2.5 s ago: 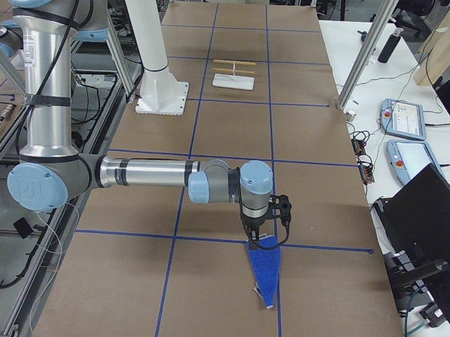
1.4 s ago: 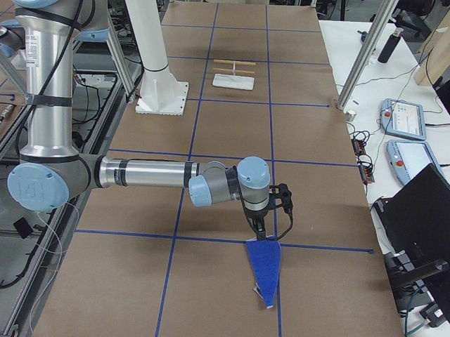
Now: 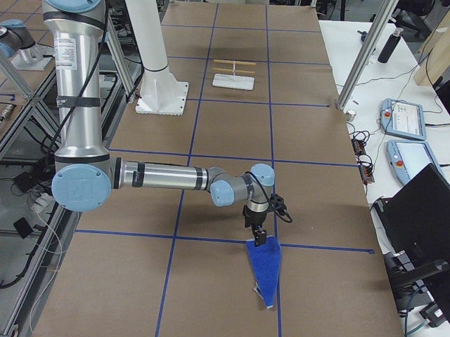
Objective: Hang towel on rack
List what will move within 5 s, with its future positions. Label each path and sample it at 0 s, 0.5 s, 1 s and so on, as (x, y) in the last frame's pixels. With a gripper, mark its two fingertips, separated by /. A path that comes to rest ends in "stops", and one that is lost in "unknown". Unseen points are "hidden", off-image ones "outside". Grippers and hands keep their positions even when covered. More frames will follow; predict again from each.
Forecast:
blue towel: (265, 267) (265, 267) (266, 267) (267, 268) (268, 269) (269, 244) (270, 217) (272, 193) (273, 170) (274, 147) (274, 127)
robot's left gripper: outside outside outside outside outside outside outside outside (282, 2)/(284, 2) (281, 18)/(288, 15) (280, 36)/(291, 32)
robot's right gripper: (247, 230)/(256, 247) (245, 236)/(255, 252) (245, 239)/(253, 252) (249, 246)/(250, 247) (252, 244)/(253, 244) (262, 230)/(262, 230) (266, 199)/(266, 199) (268, 167)/(268, 167) (273, 143)/(273, 143) (276, 117)/(276, 117) (275, 100)/(275, 101)

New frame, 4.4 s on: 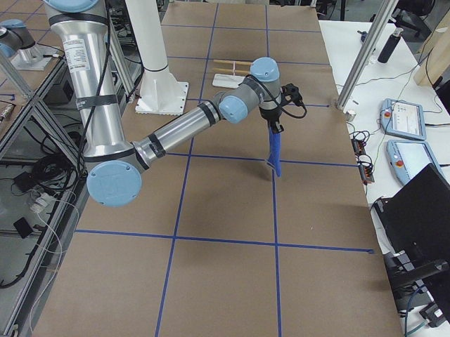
blue towel: (274, 153) (274, 133) (274, 113) (272, 101) (270, 95) (268, 90) (266, 88) (265, 87) (264, 87) (263, 85) (258, 81)
robot's left gripper: (282, 12)/(287, 10) (280, 32)/(291, 28) (272, 50)/(284, 46) (262, 60)/(278, 56) (263, 62)/(279, 57) (260, 65)/(277, 60) (260, 68)/(274, 63) (266, 68)/(268, 67) (267, 67)/(267, 67) (267, 67)/(267, 66) (261, 61)/(262, 61)
robot's right gripper: (276, 123)/(276, 123) (275, 105)/(275, 105) (273, 91)/(273, 91) (271, 79)/(271, 79) (268, 75)/(268, 75) (265, 69)/(265, 70) (264, 68)/(264, 68) (264, 69)/(264, 70) (263, 69)/(263, 70) (259, 61)/(259, 73) (263, 70)/(263, 85)

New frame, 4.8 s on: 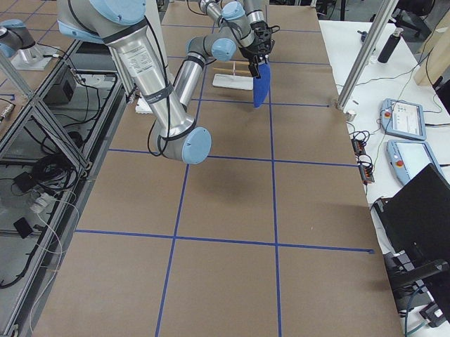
blue towel: (262, 84) (254, 77) (246, 69) (242, 64) (249, 63) (249, 63) (245, 65) (240, 65) (239, 63) (243, 63) (245, 65)
robot's left gripper: (265, 65)/(266, 65) (251, 59)/(252, 59) (239, 57)/(239, 57) (243, 49)/(243, 49) (250, 49)/(250, 49) (249, 48)/(249, 48) (243, 50)/(243, 50) (233, 53)/(233, 53) (239, 45)/(239, 45) (244, 45)/(244, 45) (243, 49)/(242, 49)
robot's right gripper: (259, 64)/(260, 79) (269, 79)/(269, 93) (279, 97)/(282, 110) (284, 118)/(291, 131) (285, 133)/(296, 147) (284, 137)/(295, 151) stops

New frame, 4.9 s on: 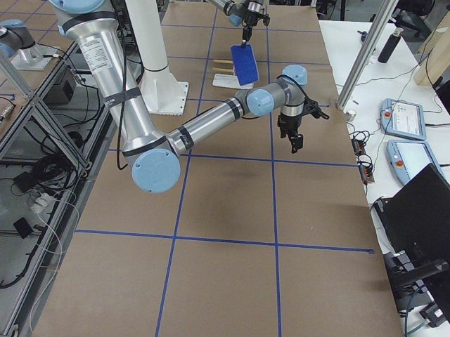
robot's left gripper: (242, 48)/(242, 48) (250, 51)/(247, 50) (267, 48)/(264, 49) (277, 36)/(272, 44) (279, 17)/(272, 27) (263, 5)/(259, 13) outside outside stops
robot's right gripper: (283, 138)/(294, 152) (283, 138)/(294, 152) (285, 139)/(295, 153) (285, 139)/(295, 153) (285, 139)/(295, 154) (284, 142)/(294, 157) (289, 153)/(296, 171) (270, 196)/(274, 218) (255, 214)/(259, 237) (253, 204)/(256, 228) (250, 205)/(253, 229)

